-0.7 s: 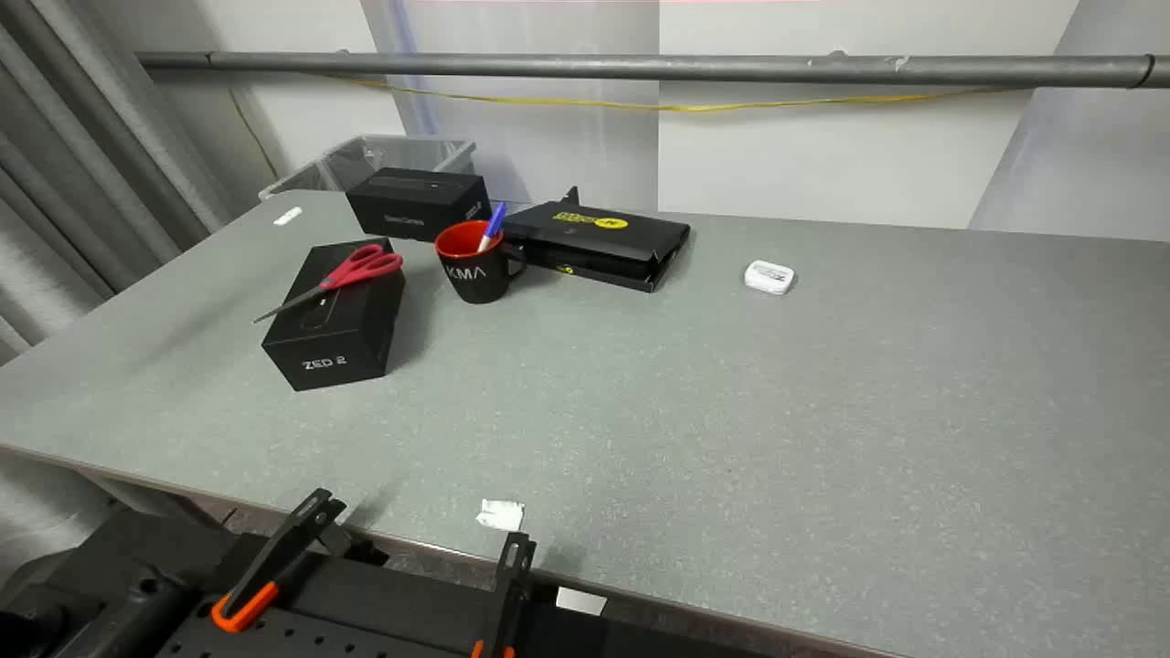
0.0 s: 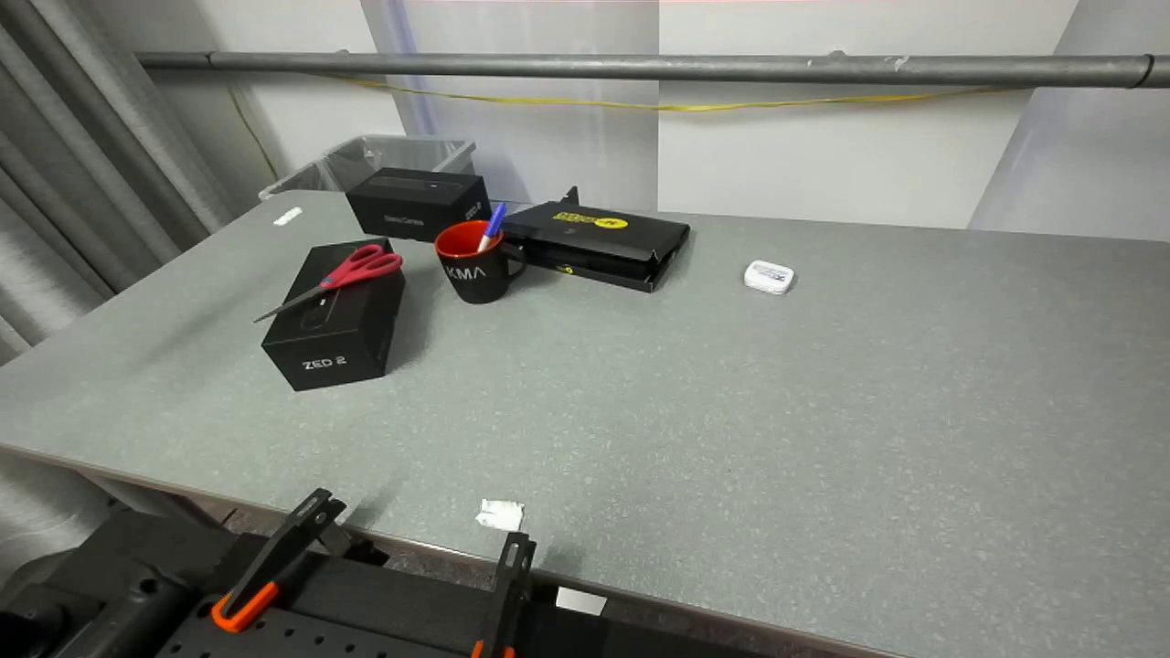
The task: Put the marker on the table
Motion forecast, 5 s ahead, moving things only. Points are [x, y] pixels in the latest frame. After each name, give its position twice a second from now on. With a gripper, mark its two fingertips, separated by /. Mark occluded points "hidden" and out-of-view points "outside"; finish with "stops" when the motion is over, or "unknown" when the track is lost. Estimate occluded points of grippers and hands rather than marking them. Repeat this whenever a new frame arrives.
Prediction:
gripper: outside outside outside/[473, 5] [542, 115]/[462, 117] [521, 143]/[449, 138] [526, 163]/[456, 160] [526, 192]/[463, 190] [531, 204]/[474, 202] [528, 214]/[481, 212] [513, 216]/[498, 215] [509, 206]/[503, 206]

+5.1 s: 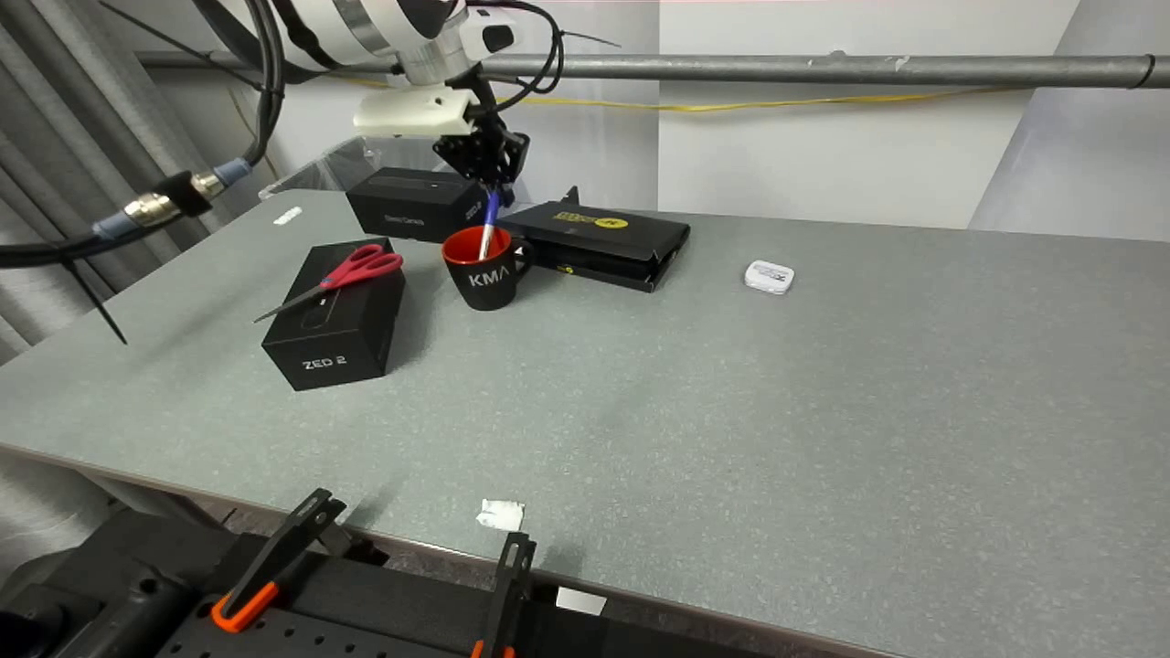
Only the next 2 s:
marker with blue cap: [486, 238] [509, 239] [529, 251] [540, 330] [558, 356]
gripper: [509, 202]/[503, 201] [526, 123]/[520, 123] [557, 223]/[551, 223] [567, 293]/[561, 292] [587, 300]/[554, 296]

